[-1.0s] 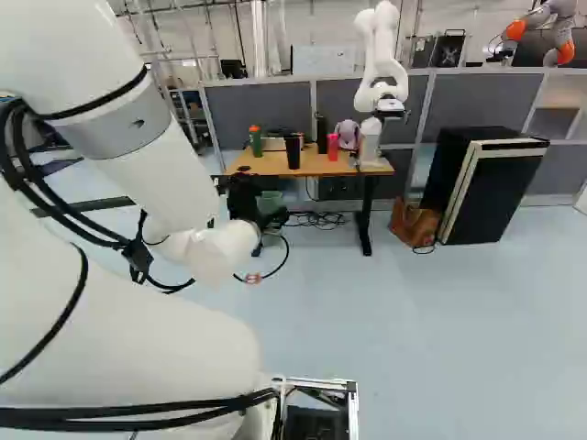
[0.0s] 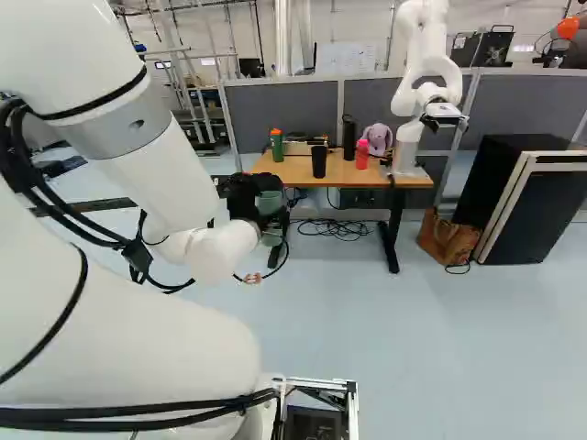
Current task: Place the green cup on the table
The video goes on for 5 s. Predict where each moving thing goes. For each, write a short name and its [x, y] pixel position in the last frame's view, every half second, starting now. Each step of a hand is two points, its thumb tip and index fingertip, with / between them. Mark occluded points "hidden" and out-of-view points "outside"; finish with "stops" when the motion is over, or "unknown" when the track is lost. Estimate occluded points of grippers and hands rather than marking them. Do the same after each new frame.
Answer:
green cup: [271, 218] [271, 218] [274, 212] [277, 205] [284, 198] [292, 193] [296, 192] stops
black robot hand: [285, 213]/[280, 186] [285, 213]/[280, 186] [288, 207]/[283, 181] [292, 201]/[287, 174] [298, 194]/[292, 170] [305, 189]/[300, 168] [308, 188]/[303, 170] [312, 188]/[306, 173] [318, 192]/[306, 173] stops

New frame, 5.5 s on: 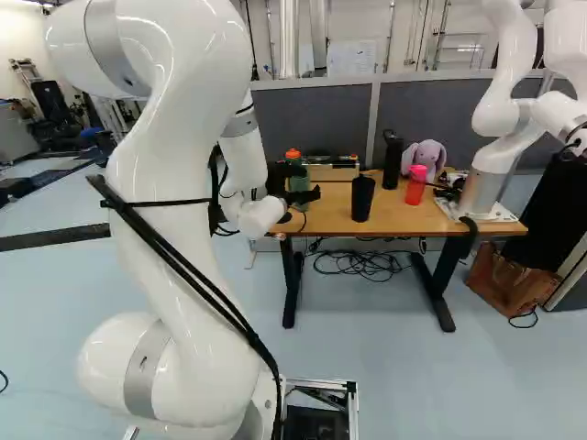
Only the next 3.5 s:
black robot hand: [317, 192]/[305, 171] [315, 197]/[301, 177] [313, 203]/[298, 180] [311, 204]/[296, 180] [308, 206]/[293, 179] [303, 209]/[288, 179] [299, 212]/[283, 181] [297, 215]/[280, 183]

